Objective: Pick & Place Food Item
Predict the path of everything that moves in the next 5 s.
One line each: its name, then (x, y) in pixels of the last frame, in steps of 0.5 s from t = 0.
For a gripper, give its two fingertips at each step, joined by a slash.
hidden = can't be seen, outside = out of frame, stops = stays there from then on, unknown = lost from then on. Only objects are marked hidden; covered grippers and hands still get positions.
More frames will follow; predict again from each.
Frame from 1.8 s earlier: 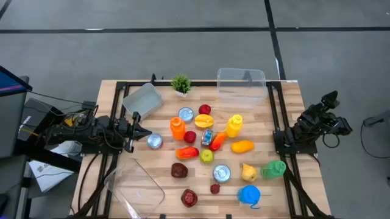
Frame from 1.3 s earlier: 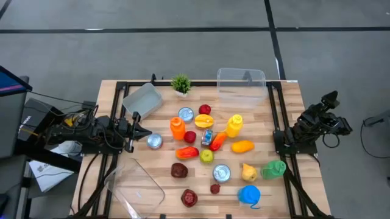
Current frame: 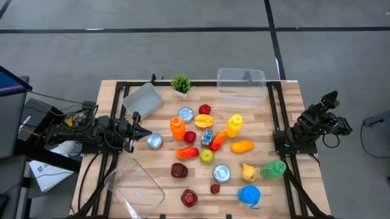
robot's left gripper: (152, 133)/(152, 133) (152, 133)/(152, 133) (152, 131)/(152, 131) (134, 117)/(134, 117) (112, 111)/(112, 111) (113, 109)/(113, 109) (113, 106)/(113, 106) stops
robot's right gripper: (321, 103)/(335, 91) (321, 103)/(335, 91) (321, 103)/(335, 91) (321, 103)/(335, 91) (321, 103)/(335, 91) (321, 103)/(335, 91) (321, 105)/(333, 91) (316, 110)/(304, 93) (305, 113)/(293, 96) (303, 114)/(290, 97) (285, 105)/(276, 93)

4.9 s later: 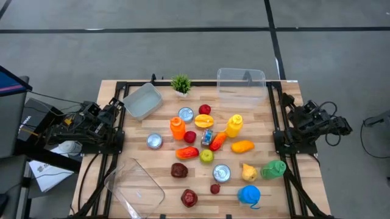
robot's left gripper: (115, 107)/(115, 107) (137, 101)/(137, 101) (174, 107)/(175, 108) (178, 107)/(182, 118) (178, 112)/(182, 122) stops
robot's right gripper: (294, 106)/(282, 93) (273, 107)/(270, 93) (272, 107)/(270, 94) (271, 108)/(269, 95) (271, 108)/(269, 95) (271, 108)/(269, 95) (268, 106)/(268, 93) (242, 117)/(248, 103) (234, 119)/(241, 105) (233, 119)/(237, 110) (235, 115)/(236, 113)

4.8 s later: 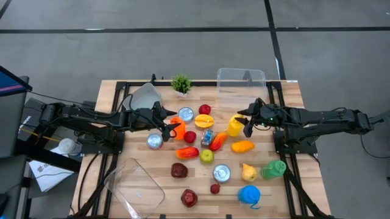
yellow squeeze bottle: (235, 125) (233, 116) (237, 80) (235, 79) (231, 80) (228, 84) stops
robot's left gripper: (177, 114)/(181, 123) (177, 113)/(181, 123) (177, 113)/(181, 123) (177, 114)/(181, 123) (177, 113)/(181, 123) (177, 113)/(181, 122) (177, 113)/(181, 122) (177, 113)/(181, 122) (177, 113)/(181, 122) (177, 113)/(181, 122) (167, 103)/(170, 112)
robot's right gripper: (235, 118)/(237, 113) (236, 104)/(237, 103) (242, 68)/(243, 67) (235, 60)/(236, 59) (237, 68)/(238, 67) (231, 71)/(232, 70) (229, 71)/(230, 70) (228, 72)/(231, 70) (228, 71)/(233, 68) (227, 77)/(233, 67) (198, 109)/(200, 97)

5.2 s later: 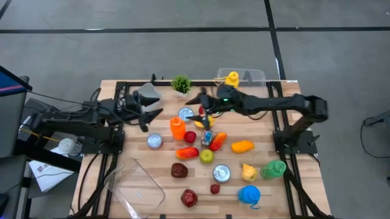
robot's left gripper: (159, 99)/(162, 108) (153, 98)/(155, 107) (153, 98)/(155, 108) (153, 98)/(155, 108) (153, 98)/(155, 108) (153, 98)/(155, 108) (153, 98)/(155, 108) (160, 101)/(164, 110) (183, 118)/(185, 129) (189, 120)/(189, 131) (190, 120)/(190, 132)
robot's right gripper: (184, 118)/(184, 105) (172, 129)/(170, 118) (174, 125)/(172, 115) (175, 124)/(173, 117) (175, 123)/(174, 118) (173, 123)/(173, 121) (180, 101)/(180, 101) (194, 109)/(194, 105) (205, 113)/(204, 103) (208, 118)/(207, 110) (210, 121)/(209, 113)

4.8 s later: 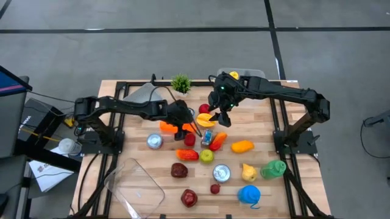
orange squeeze bottle: (177, 127) (174, 128) (172, 128) (174, 121) (182, 106) (191, 107) (197, 109) (197, 111) (197, 114) (206, 104) (229, 83)
robot's left gripper: (192, 120)/(192, 132) (191, 123)/(190, 135) (189, 126)/(188, 135) (194, 119)/(194, 127) (191, 89)/(193, 100) (197, 94)/(198, 105) (198, 96)/(199, 106) (199, 98)/(201, 108) (199, 98)/(201, 109) (199, 97)/(201, 108) (194, 93)/(195, 105)
robot's right gripper: (210, 120)/(209, 112) (211, 122)/(210, 113) (211, 122)/(210, 113) (211, 121)/(209, 113) (214, 107)/(212, 96) (199, 107)/(196, 93) (195, 106)/(193, 92) (192, 109)/(190, 96) (192, 106)/(191, 101) (197, 97)/(197, 94) (231, 63)/(232, 61)

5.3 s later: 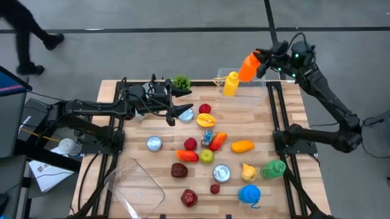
orange squeeze bottle: (249, 67) (248, 74) (248, 80) (246, 83) stops
robot's right gripper: (252, 53)/(254, 52) (252, 60)/(254, 59) (252, 66)/(253, 65) (248, 69)/(250, 68) (248, 70)/(250, 69) (246, 70)/(248, 69) (244, 71)/(250, 68) (250, 70)/(259, 64) (270, 116)/(275, 110) (271, 128)/(270, 123) (279, 157)/(280, 147)

